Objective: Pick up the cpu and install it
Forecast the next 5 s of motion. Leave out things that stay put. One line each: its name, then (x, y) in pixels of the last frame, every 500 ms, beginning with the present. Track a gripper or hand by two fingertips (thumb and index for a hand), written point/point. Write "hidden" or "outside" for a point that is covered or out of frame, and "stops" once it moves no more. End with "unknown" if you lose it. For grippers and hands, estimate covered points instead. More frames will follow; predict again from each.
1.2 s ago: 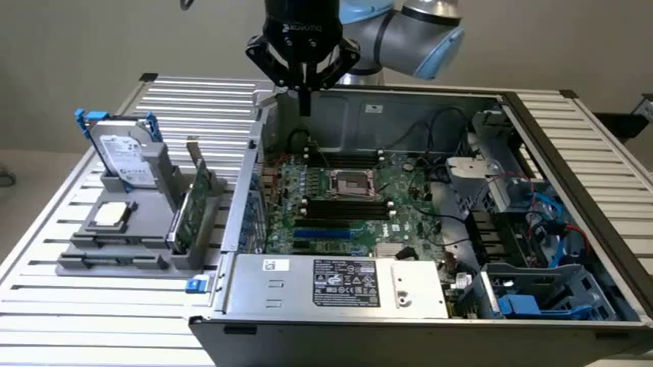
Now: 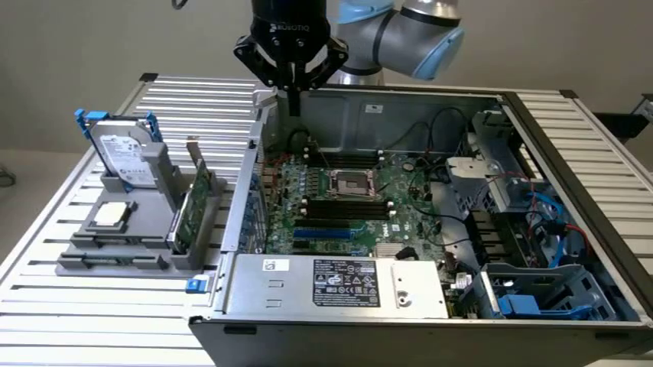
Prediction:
human hand on the left: outside outside outside outside outside outside outside outside (185, 2)/(180, 10) (252, 6)/(248, 15) (364, 12)/(363, 22)
human hand on the right: outside outside outside outside outside outside outside outside (247, 7)/(254, 18) (325, 6)/(334, 15) (456, 4)/(468, 9)
gripper: (296, 114)/(295, 114) (278, 114)/(278, 114) (261, 115)/(260, 115) (244, 116)/(243, 116) (226, 117)/(226, 117) (210, 118)/(209, 118) (193, 119)/(192, 119) (176, 120)/(175, 120) (159, 121)/(159, 121) (143, 123)/(142, 123) (126, 124)/(126, 124)

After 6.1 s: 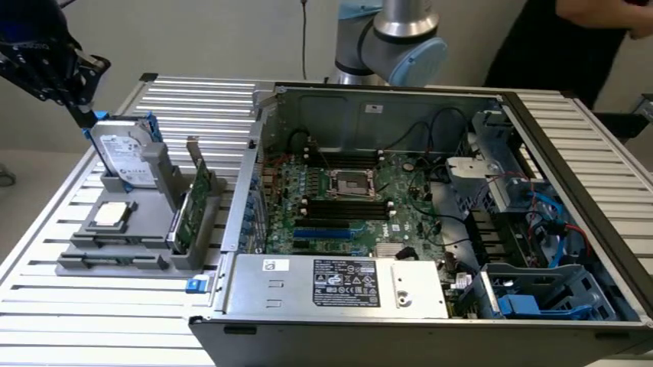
gripper: (90, 126)/(89, 126) (85, 126)/(85, 126) (85, 126)/(85, 126) (85, 126)/(85, 126) (91, 126)/(79, 125) (98, 126)/(72, 124) (99, 128)/(67, 126) (99, 133)/(67, 132) (100, 138)/(68, 137) (102, 143)/(69, 143) (103, 148)/(71, 149)

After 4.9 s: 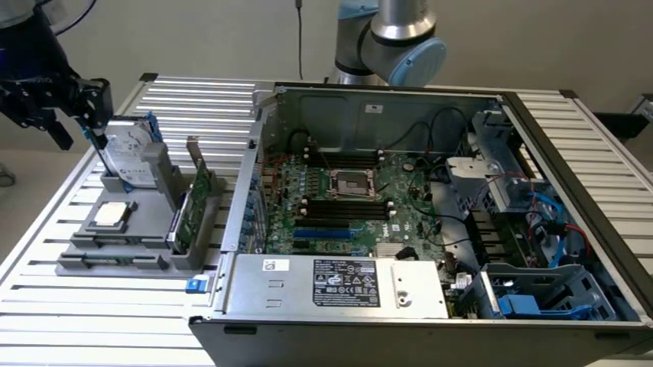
gripper: (103, 147)/(71, 147) (103, 151)/(70, 153) (101, 156)/(69, 157) (102, 161)/(70, 163) (107, 165)/(70, 168) (108, 171)/(72, 173) (109, 178)/(73, 180) (109, 187)/(73, 188) (109, 195)/(73, 196) stops

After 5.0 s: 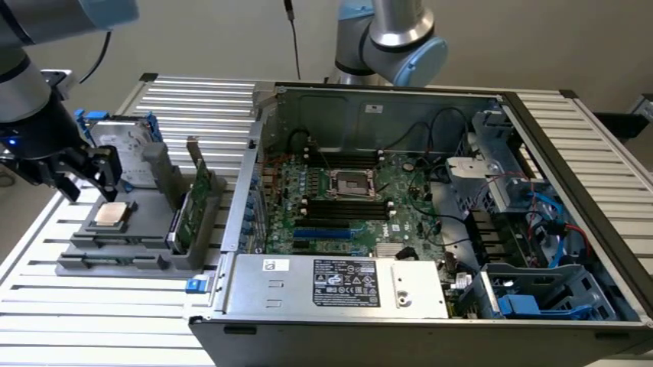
gripper: (112, 198)/(78, 198) (114, 199)/(79, 198) (120, 202)/(85, 201) (123, 205)/(88, 204) (125, 207)/(91, 206) (124, 207)/(91, 206) (123, 209)/(90, 208) (123, 210)/(90, 209) stops

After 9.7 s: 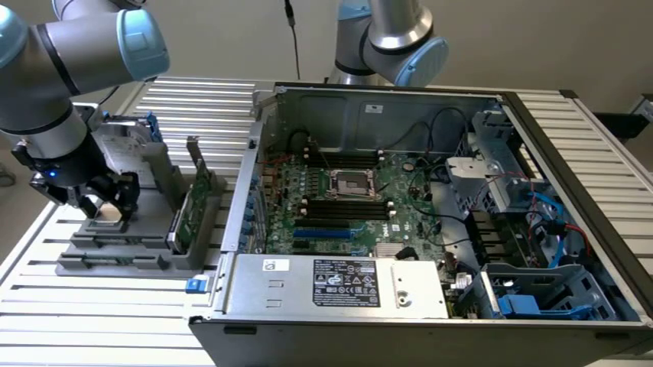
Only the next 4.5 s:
square silver CPU: (110, 213) (110, 213) (110, 213) (109, 212) (108, 211) (106, 209) (102, 204) (95, 195) (89, 185) (85, 176)
gripper: (127, 216)/(94, 215) (125, 216)/(97, 216) (125, 216)/(96, 216) (124, 216)/(96, 215) (124, 215)/(95, 215) (122, 213)/(94, 213) (119, 207)/(89, 207) (113, 198)/(83, 198) (108, 189)/(77, 188) (105, 180)/(73, 178)

